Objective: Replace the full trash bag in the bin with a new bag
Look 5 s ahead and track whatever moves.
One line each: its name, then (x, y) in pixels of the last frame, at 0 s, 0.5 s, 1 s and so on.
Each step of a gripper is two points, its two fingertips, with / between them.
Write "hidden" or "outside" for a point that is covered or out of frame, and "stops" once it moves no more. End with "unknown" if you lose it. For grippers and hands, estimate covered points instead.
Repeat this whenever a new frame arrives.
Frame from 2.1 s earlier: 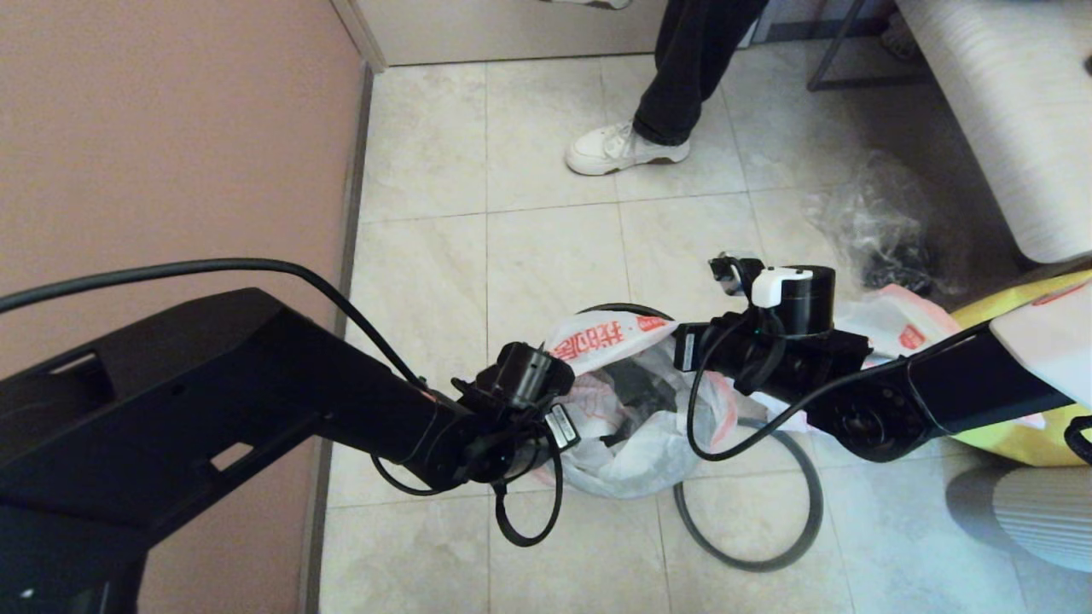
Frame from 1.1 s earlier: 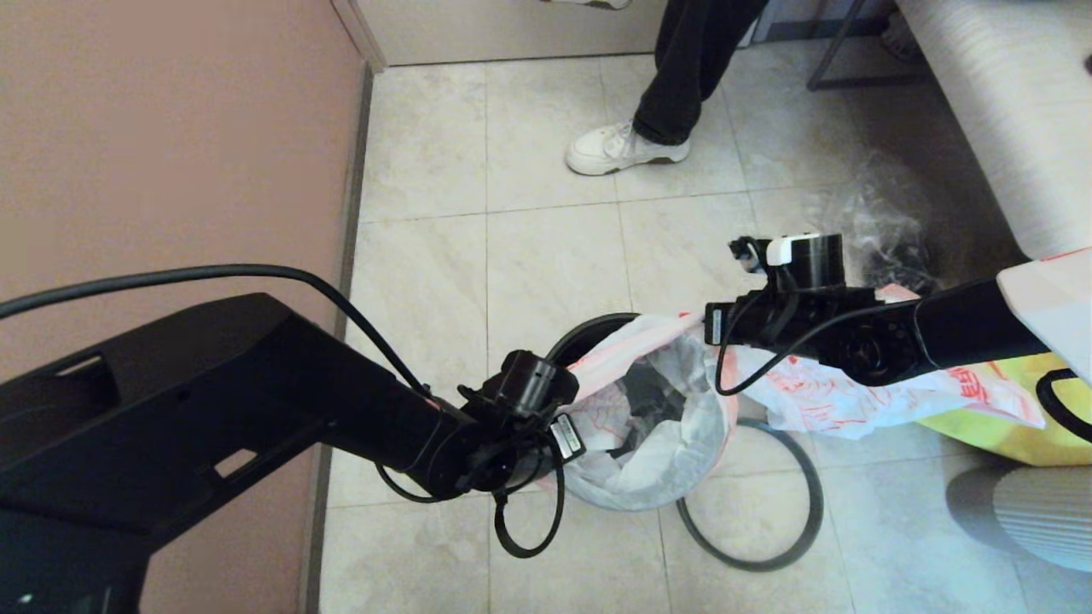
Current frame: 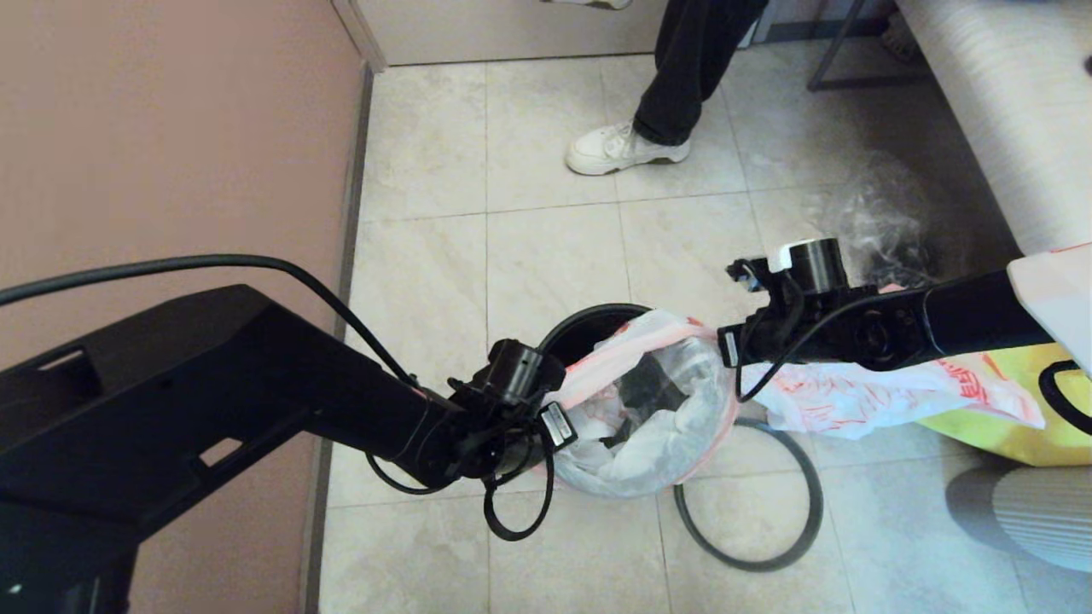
white plastic bin liner: (642, 404) (650, 412) (657, 426) (664, 438) (664, 437) (664, 436) (664, 436) (662, 434) (656, 428) (650, 421) (646, 418)
round dark trash bin: (628, 401) (644, 415) (655, 429) (665, 442) (665, 442) (665, 442) (665, 442) (663, 439) (657, 432) (650, 425) (646, 421)
robot's left gripper: (550, 444)/(557, 440) (567, 456)/(574, 452) (576, 467)/(584, 463) (587, 476)/(595, 473) (583, 477)/(591, 474) (583, 477)/(591, 474) (583, 477)/(591, 474) (583, 476)/(591, 472) (582, 471)/(590, 468) (575, 459)/(582, 456) (569, 460)/(582, 454)
robot's right gripper: (722, 339)/(724, 339) (690, 313)/(692, 313) (663, 303)/(664, 303) (645, 299)/(646, 299) (654, 314)/(656, 314) (654, 376)/(655, 376) (633, 371)/(634, 371) (606, 332)/(607, 331) (614, 314)/(615, 314) (653, 310)/(654, 310) (713, 320)/(714, 320)

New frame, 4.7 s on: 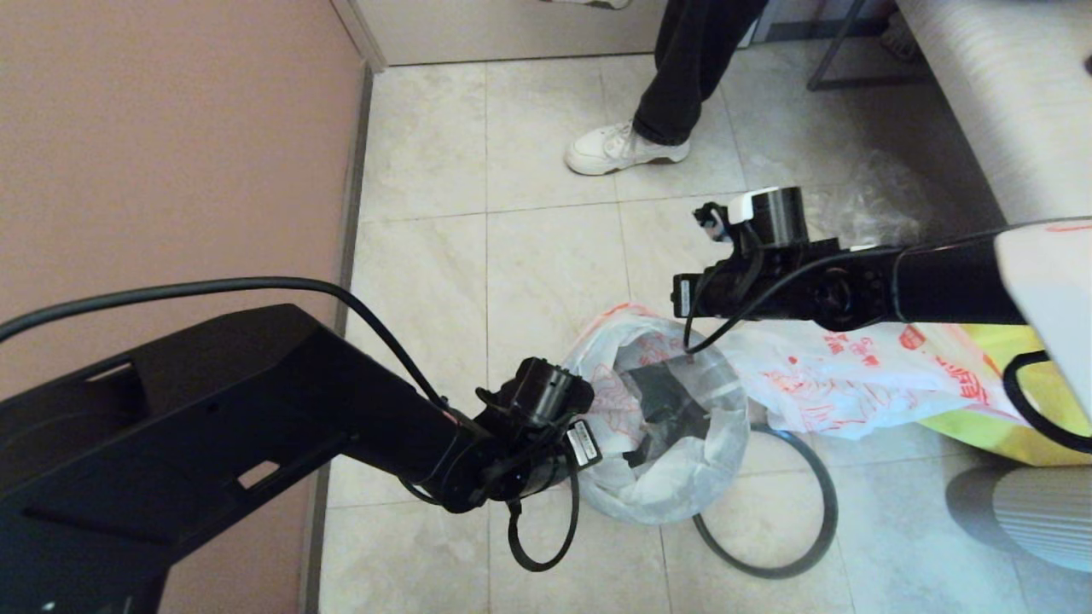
robot's left gripper: (572, 457)/(580, 454) (558, 457)/(591, 443) (547, 437)/(607, 411) (528, 377)/(549, 367) (464, 307)/(465, 306) (443, 278)/(445, 277) (445, 247)/(447, 246) (460, 292)/(462, 292) (475, 316)/(477, 315) (500, 341)/(501, 341) (507, 350)/(508, 349)
robot's right gripper: (675, 294)/(676, 294) (762, 372)/(764, 372) (801, 388)/(803, 388) (737, 395)/(738, 395) (642, 424)/(643, 423) (627, 421)/(628, 420) (624, 424)/(625, 423) (658, 429)/(660, 428) (884, 468)/(886, 468) (855, 494)/(856, 494) (812, 478)/(829, 473)

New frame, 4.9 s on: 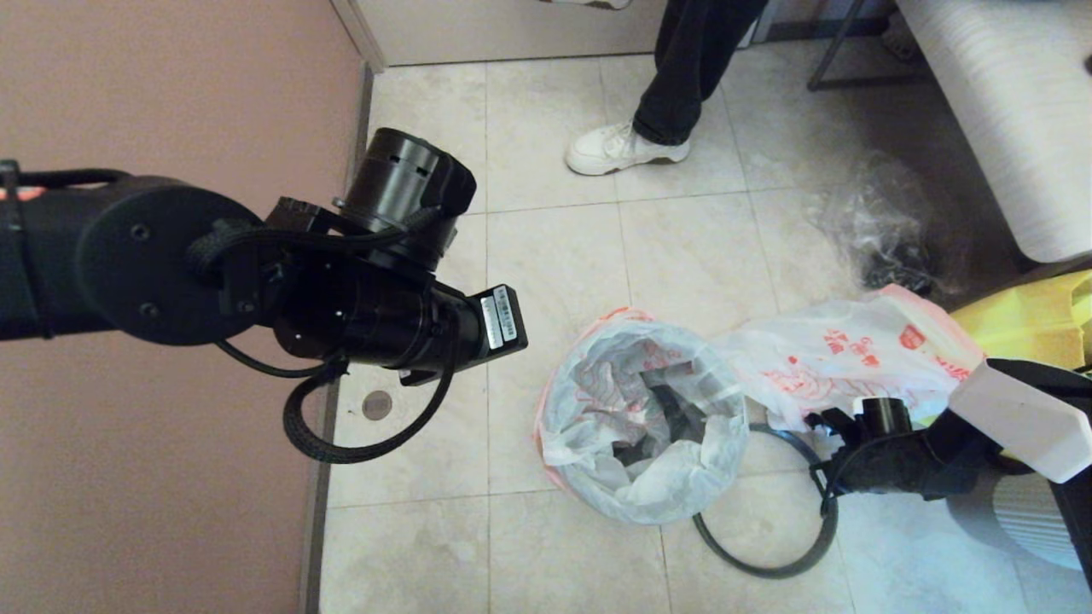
gray retaining ring: (763, 500) (782, 493) (782, 493) (780, 493) (791, 490) (837, 469) (874, 422) (802, 400) (713, 381) (646, 376) (633, 388)
robot's left gripper: (506, 348)/(507, 348) (510, 354)/(512, 354) (512, 355)/(514, 354) (514, 359)/(516, 359) (513, 345)/(515, 344) (527, 346)/(529, 345) (498, 310)/(500, 309) (479, 288)/(481, 288) (475, 283)/(477, 282) (483, 292)/(485, 292) (486, 294)/(488, 293)
robot's right gripper: (816, 479)/(828, 475) (802, 482)/(839, 472) (811, 477)/(859, 466) (827, 466)/(852, 461) (856, 473)/(858, 473) (926, 453)/(928, 453) (988, 408)/(990, 407) (994, 313)/(996, 313) (845, 320)/(847, 320) (734, 355)/(735, 354) (719, 368)/(721, 367)

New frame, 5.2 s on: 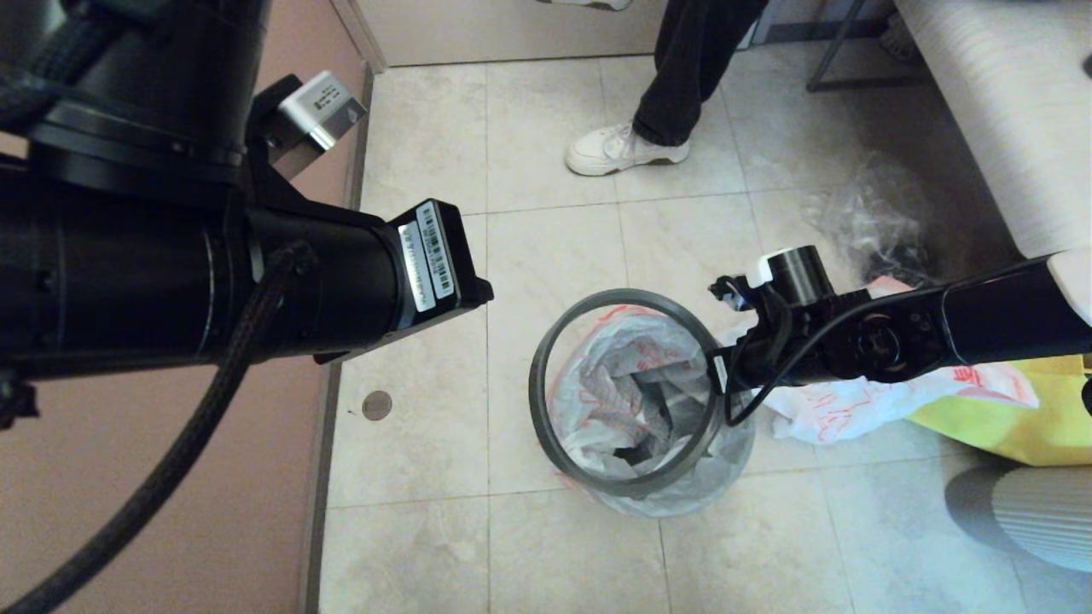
white plastic bin liner: (650, 413) (644, 416) (650, 421) (650, 426) (647, 427) (647, 430) (650, 432) (650, 432) (652, 434) stops
round dark trash bin: (653, 416) (647, 420) (653, 425) (653, 429) (650, 430) (650, 433) (652, 435) (653, 435) stops
gray retaining ring: (628, 392) (638, 392) (638, 409) (638, 415) (634, 415) (638, 418) (643, 418) (647, 415) (647, 417) (646, 421) (651, 430)
robot's right gripper: (721, 369)/(722, 369) (731, 366)/(732, 365) (735, 383)/(736, 382) (733, 384)/(734, 384) (728, 384)/(729, 383) (734, 384)/(735, 383) (735, 376)/(736, 376) (740, 372)/(742, 371) (736, 385)/(738, 385) (732, 385)/(734, 385) (748, 392)/(750, 391)

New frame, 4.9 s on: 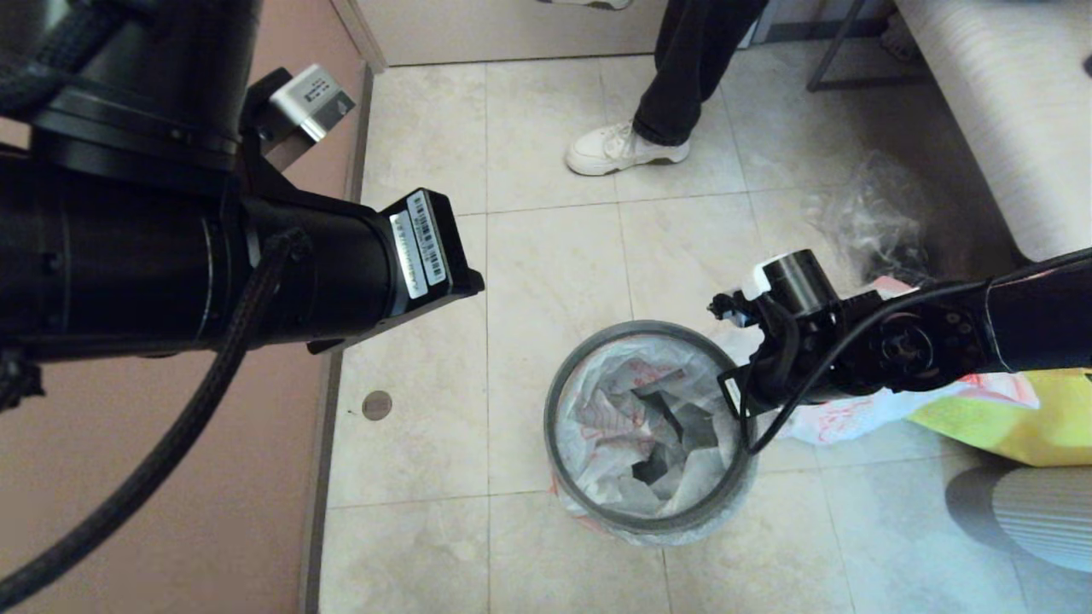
robot's left gripper: (476, 283)/(478, 282) (476, 283)/(478, 282) (470, 278)/(472, 277) (468, 270)/(470, 270) (468, 269)/(470, 269) (469, 270)/(471, 269) (473, 271)/(475, 271) (475, 275)/(477, 275) (523, 331)/(525, 331) (562, 411)/(563, 411) (557, 446)/(558, 446)
robot's right gripper: (742, 386)/(743, 385) (749, 399)/(751, 398) (741, 394)/(742, 393) (749, 388)/(751, 387) (747, 383)/(748, 382) (738, 376)/(740, 376) (733, 379)/(734, 378) (720, 382)/(754, 371) (731, 378)/(774, 373) (723, 390)/(724, 390) (711, 400)/(712, 400)

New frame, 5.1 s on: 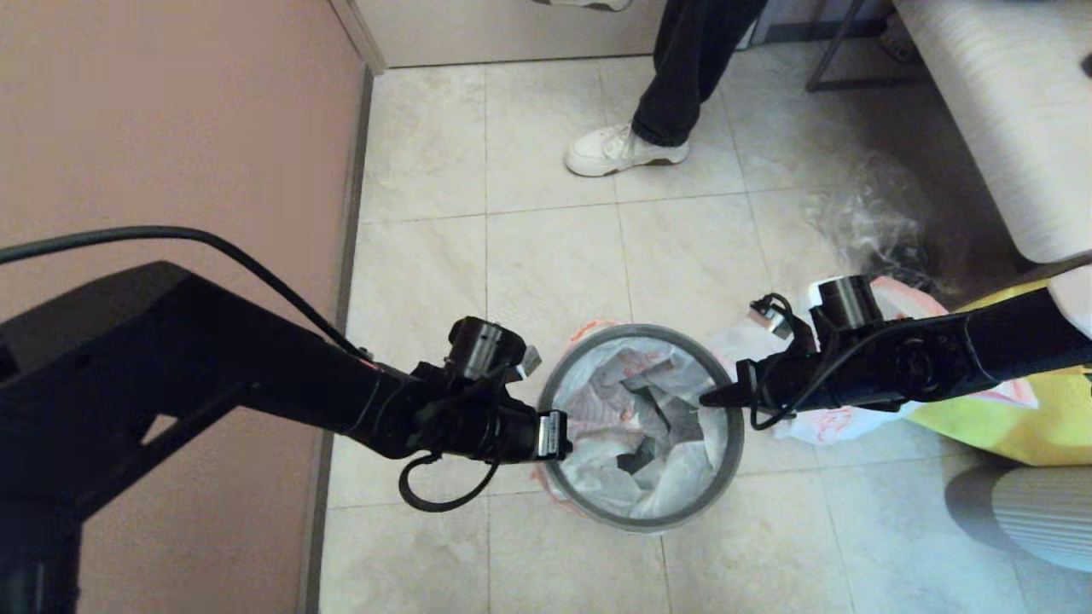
robot's left gripper: (558, 451)/(559, 451) (556, 447)/(558, 447) (531, 385)/(532, 384) (347, 419)/(349, 419) (103, 404)/(106, 403) outside outside outside outside outside outside
robot's right gripper: (709, 400)/(710, 400) (712, 392)/(713, 392) (779, 397)/(780, 397) (933, 428)/(934, 428) outside (911, 428)/(911, 427) outside outside outside outside outside

